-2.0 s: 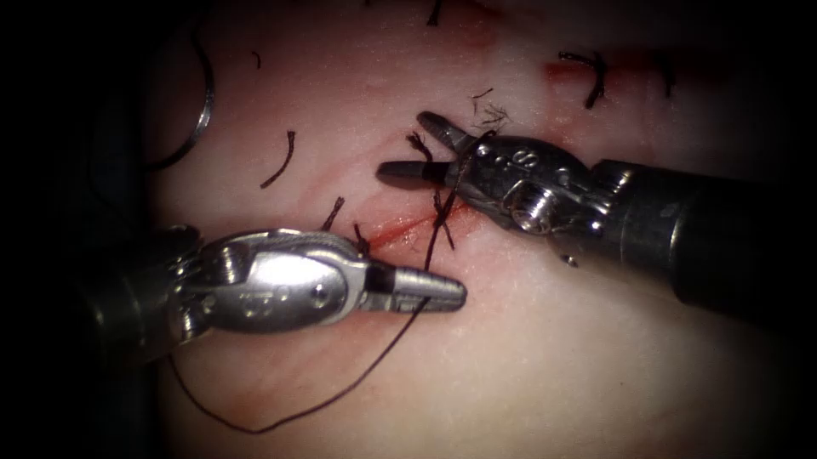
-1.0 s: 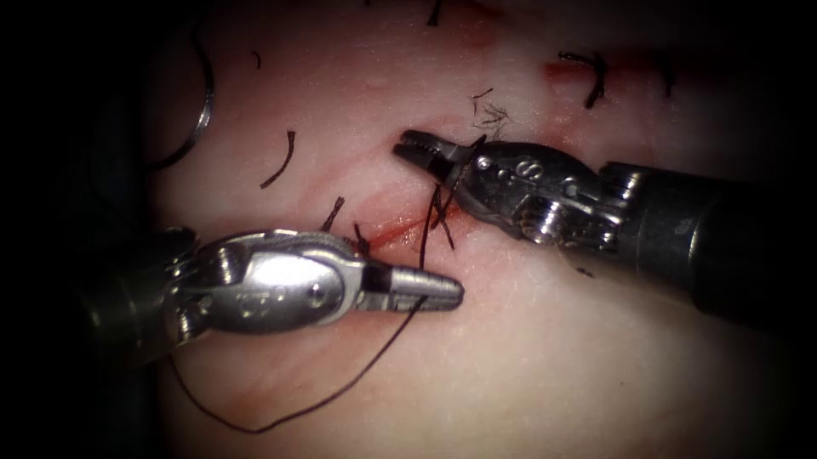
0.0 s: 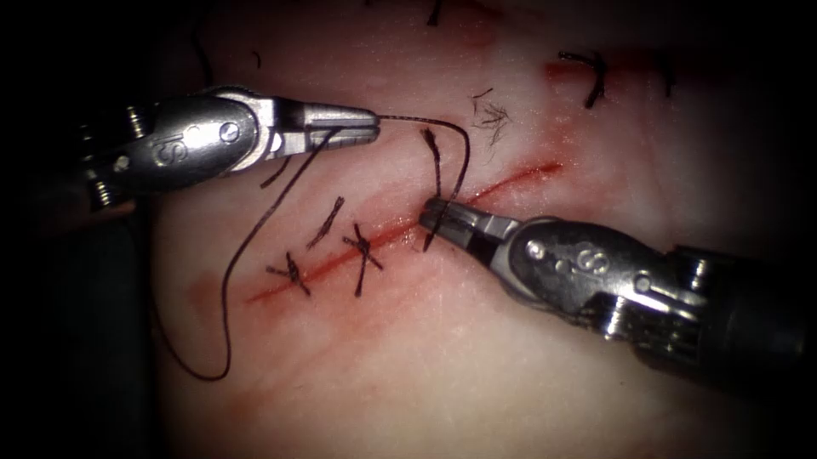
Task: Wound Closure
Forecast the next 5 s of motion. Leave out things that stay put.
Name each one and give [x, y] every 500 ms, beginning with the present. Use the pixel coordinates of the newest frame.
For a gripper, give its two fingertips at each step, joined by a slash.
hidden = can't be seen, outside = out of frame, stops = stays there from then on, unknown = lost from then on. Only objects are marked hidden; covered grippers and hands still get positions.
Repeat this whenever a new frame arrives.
black suture thread: [264, 223] [263, 220] [258, 229] [254, 220] [252, 214] [250, 207] [257, 216] [270, 235] [283, 255] [290, 284] [296, 314]
left gripper: [378, 119]/[377, 133] [378, 55]/[377, 69] [379, 94]/[378, 112] [391, 97]/[390, 119] [398, 86]/[396, 108] [406, 76]/[403, 96] [416, 98]/[413, 118] [429, 144]/[426, 161] [442, 189]/[438, 204] [456, 225]/[452, 240] [471, 261]/[466, 277]
right gripper: [420, 219]/[428, 203] [438, 229]/[461, 190] [423, 187]/[470, 113] [365, 159]/[406, 97] [319, 175]/[342, 131] [272, 191]/[278, 166] [282, 181]/[286, 152] [331, 153]/[342, 107] [379, 125]/[398, 61] [386, 134]/[403, 88] [392, 144]/[408, 115]

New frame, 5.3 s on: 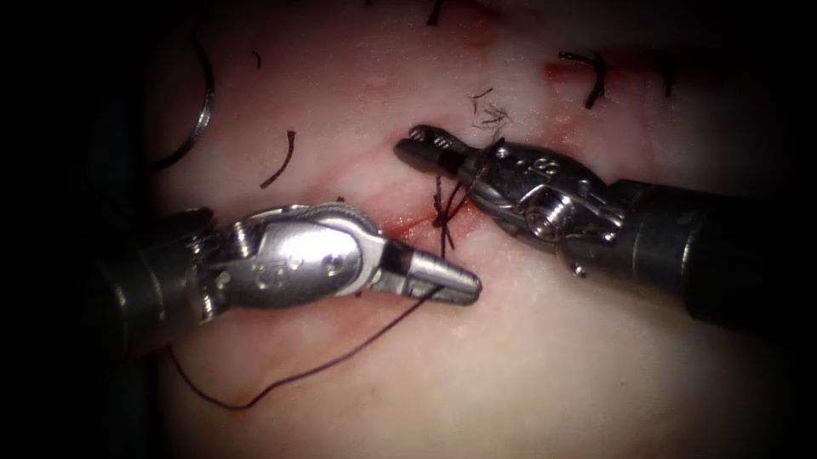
black suture thread: [300, 331] [300, 331] [299, 331] [262, 291] [243, 189] [259, 159] [271, 144] [281, 140] [290, 136] [295, 132] [287, 144]
short black suture tail: [434, 149] [439, 149] [439, 149] [443, 161] [460, 187] [464, 216] [463, 233] [457, 243] [452, 252] [461, 257] [474, 258]
left gripper: [480, 283]/[475, 298] [480, 284]/[475, 300] [477, 286]/[472, 301] [426, 214]/[421, 229] [370, 66]/[368, 82] outside outside outside outside outside outside
right gripper: [396, 149]/[411, 131] [407, 139]/[412, 128] [406, 140]/[412, 129] [411, 156]/[417, 143] [434, 186]/[440, 172] [439, 213]/[445, 199] [434, 231]/[440, 216] [423, 241]/[429, 227] [412, 251]/[418, 237] [413, 280]/[427, 249] [441, 279]/[474, 219]

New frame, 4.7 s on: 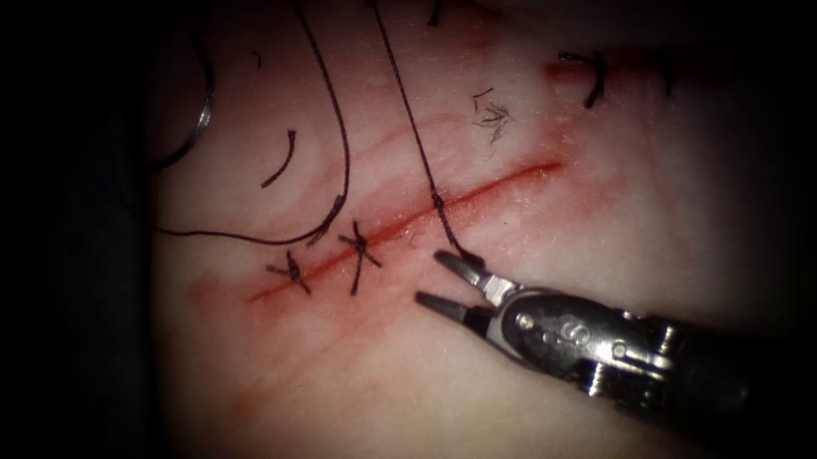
black suture thread: [296, 131] [281, 153] [258, 156] [258, 157] [257, 158] [254, 163] [286, 236] [303, 333] [228, 330] [224, 321] [220, 312]
left gripper: outside outside outside outside outside outside outside [621, 275]/[621, 297] [554, 426]/[556, 439] [511, 345]/[518, 390] [467, 264]/[479, 340]
right gripper: [416, 297]/[435, 254] [458, 268]/[500, 195] [398, 207]/[442, 135] [366, 188]/[408, 121] [354, 175]/[388, 120] [375, 153]/[387, 131] [473, 129]/[501, 83] [521, 116]/[560, 58] [515, 120]/[559, 60] [521, 125]/[562, 62] [526, 129]/[566, 65]

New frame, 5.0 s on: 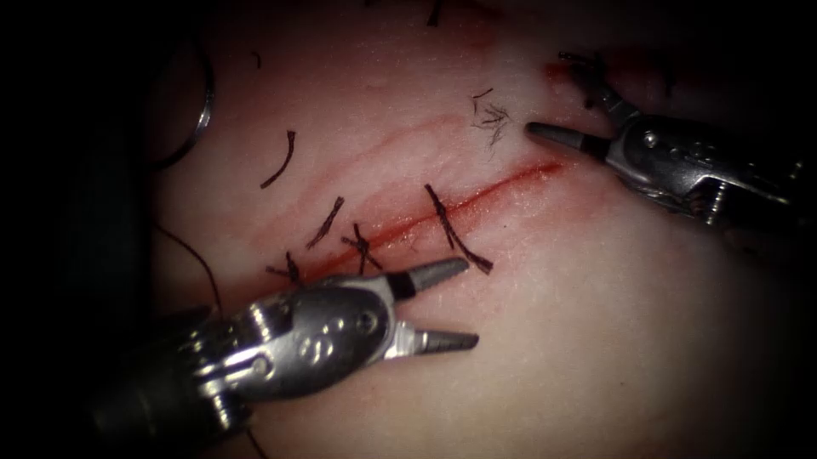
short black suture tail: [476, 260] [476, 260] [476, 260] hidden hidden hidden hidden [457, 265] hidden hidden hidden
left gripper: [467, 264]/[479, 340] [486, 238]/[497, 306] [492, 237]/[498, 291] [486, 238]/[489, 276] [477, 238]/[478, 260] [469, 237]/[469, 251] [468, 235]/[468, 267] [468, 237]/[468, 275] [470, 244]/[470, 270] [472, 250]/[472, 265] [454, 248]/[453, 259]
right gripper: [526, 129]/[566, 65] [549, 194]/[591, 126] [545, 208]/[588, 140] [539, 215]/[578, 149] [535, 225]/[569, 159] [528, 238]/[555, 172] [510, 270]/[524, 195] [504, 290]/[510, 210] [515, 291]/[522, 212] [526, 293]/[534, 213] [500, 289]/[507, 210]

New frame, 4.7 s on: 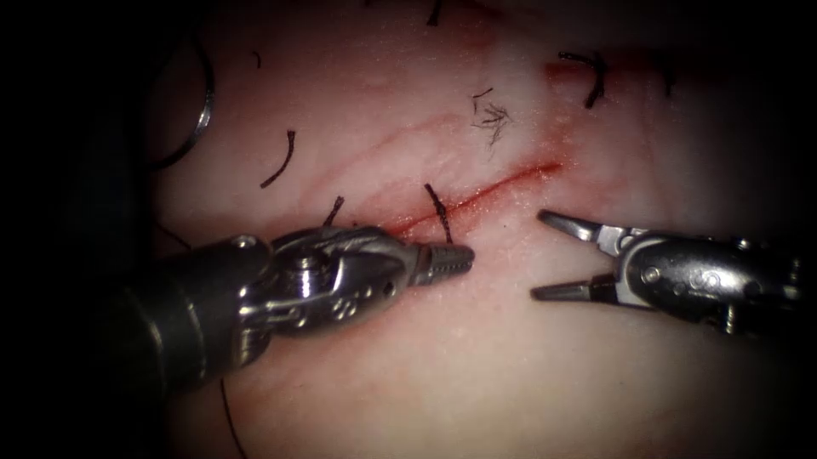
black suture thread: [212, 312] [211, 312] [210, 312] [209, 312] [209, 312] [209, 312] [209, 312] [208, 312] [208, 312] [208, 312] [178, 278]
short black suture tail: hidden [416, 244] hidden hidden hidden hidden [449, 320] stops
left gripper: [472, 252]/[472, 263] [441, 245]/[440, 256] [435, 242]/[434, 254] [444, 243]/[443, 255] [447, 253]/[446, 263] [444, 274]/[443, 286] [440, 296]/[439, 309] [444, 244]/[447, 290] [336, 187]/[355, 238] [252, 162]/[282, 202] [207, 155]/[224, 175]
right gripper: [531, 293]/[539, 214] [480, 286]/[486, 208] [423, 274]/[427, 199] [372, 260]/[373, 189] [365, 259]/[364, 189] [388, 274]/[396, 199] [411, 289]/[428, 208] [558, 265]/[581, 181] [574, 248]/[603, 162] [560, 249]/[591, 162] [552, 255]/[582, 167]

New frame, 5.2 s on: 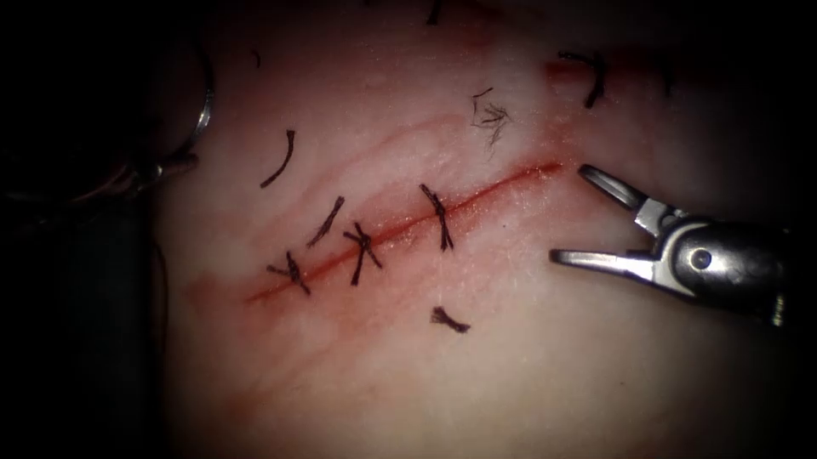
curved suture needle: [202, 110] [214, 118] [267, 118] [357, 116] [410, 136] [464, 155] [495, 162] [508, 161] [492, 176] [470, 197] [455, 215]
black suture thread: [158, 255] [155, 247] [183, 227] [250, 201] [308, 193] [366, 184] [404, 198] [403, 195] [412, 195] [420, 223] [421, 231]
left gripper: [190, 152]/[197, 163] [203, 156]/[209, 170] [251, 155]/[257, 172] [330, 154]/[338, 176] [378, 165]/[384, 188] [425, 176]/[431, 200] [419, 142]/[441, 200] [427, 139]/[468, 217] [443, 149]/[484, 214] [459, 184]/[497, 242] [455, 199]/[494, 251]
right gripper: [550, 256]/[581, 168] [543, 257]/[574, 169] [530, 232]/[569, 149] [508, 180]/[557, 114] [488, 150]/[534, 104] [468, 119]/[512, 93] [493, 98]/[527, 84] [511, 93]/[536, 73] [482, 121]/[498, 88] [454, 150]/[464, 111] [433, 172]/[441, 130]

